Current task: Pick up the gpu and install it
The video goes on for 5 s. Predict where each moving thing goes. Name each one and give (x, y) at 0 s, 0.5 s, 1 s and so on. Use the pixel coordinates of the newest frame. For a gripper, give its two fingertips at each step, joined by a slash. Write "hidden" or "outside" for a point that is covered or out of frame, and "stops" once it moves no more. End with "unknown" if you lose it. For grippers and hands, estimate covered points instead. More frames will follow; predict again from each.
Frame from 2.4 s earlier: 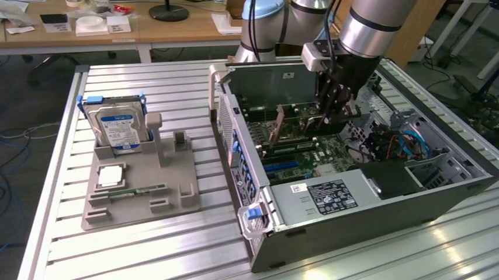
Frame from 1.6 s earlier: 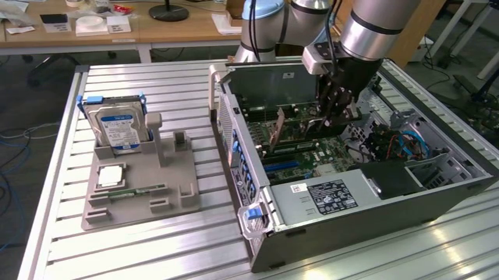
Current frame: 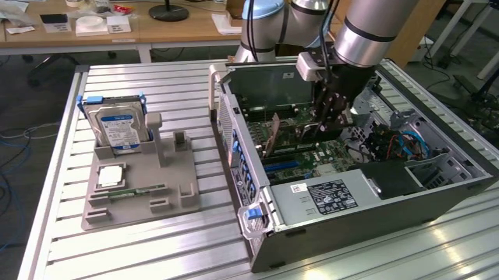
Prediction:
graphics card with metal bracket: (305, 133) (303, 135) (302, 136) (300, 138) (299, 139) (297, 140) (296, 141) (294, 142) (292, 144) (290, 145) (289, 147)
gripper: (315, 127)/(318, 133) (313, 129)/(316, 135) (312, 130)/(315, 137) (310, 132)/(313, 138) (308, 133)/(311, 139) (307, 134)/(310, 141) (306, 135)/(309, 141) (305, 137)/(308, 143) (303, 138)/(306, 144) (300, 139)/(303, 145) (299, 141)/(301, 147)

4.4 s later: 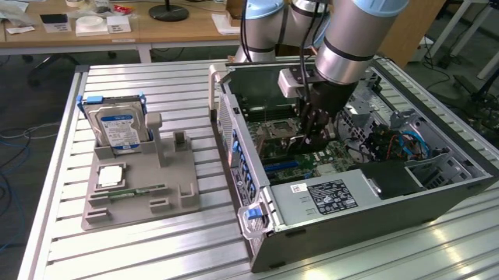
graphics card with metal bracket: (291, 145) (289, 146) (288, 148) (286, 149) (285, 149) (284, 150) (283, 151) stops
gripper: (301, 139)/(304, 145) (299, 141)/(302, 147) (297, 142)/(300, 148) (296, 143)/(299, 149) (296, 144)/(299, 150) (294, 145)/(297, 151) (294, 145)/(297, 151) (292, 147)/(295, 153) stops

